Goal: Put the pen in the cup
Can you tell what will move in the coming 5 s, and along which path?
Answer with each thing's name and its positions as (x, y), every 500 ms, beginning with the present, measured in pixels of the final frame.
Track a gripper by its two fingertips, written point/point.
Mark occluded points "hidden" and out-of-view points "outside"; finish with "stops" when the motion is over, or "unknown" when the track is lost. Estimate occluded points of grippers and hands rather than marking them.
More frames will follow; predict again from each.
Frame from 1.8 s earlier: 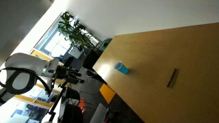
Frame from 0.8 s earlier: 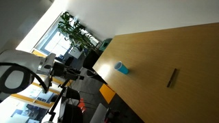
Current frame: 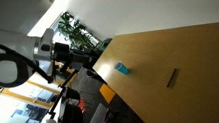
gripper: (97, 59)/(91, 55) (120, 56)/(111, 52) (134, 61)/(123, 56) (136, 63)/(125, 57) (157, 69)/(144, 64) (175, 73)/(158, 69) (182, 79)/(164, 75) (176, 82)/(160, 77) (176, 83)/(161, 78) (176, 80)/(161, 77) (178, 78)/(164, 76)

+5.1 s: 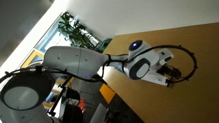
dark pen: (172, 78) (172, 78) (172, 78) (173, 77) (165, 72) (157, 67) (151, 63) (143, 63) (138, 65) (132, 63) (127, 62)
gripper: (178, 78)/(164, 76) (178, 77)/(168, 75) (176, 75)/(173, 75) (176, 75)/(174, 75) (171, 68)/(169, 68) (152, 62)/(150, 62) (152, 63)/(151, 63) (145, 64)/(144, 64) (141, 65)/(139, 66) (136, 63)/(134, 64) (127, 61)/(126, 62)

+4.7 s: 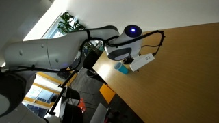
dark pen: (130, 63) (124, 62) (119, 62) (114, 62) (113, 60) (110, 60) (108, 62) (109, 64) (111, 65) (113, 65) (117, 66)
gripper: (132, 63)/(131, 63) (123, 60)/(122, 61) (116, 60)/(115, 61) (114, 61)/(113, 61) (113, 59)/(112, 60) (109, 58)/(108, 59) (107, 61)/(106, 61) (107, 63)/(107, 64) (109, 64)/(108, 65) (112, 62)/(111, 63) (115, 61)/(114, 63)

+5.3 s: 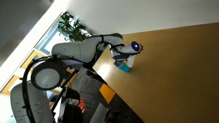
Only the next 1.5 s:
gripper: (116, 59)/(115, 64) (117, 57)/(114, 65) (115, 58)/(112, 66) (108, 57)/(106, 65)

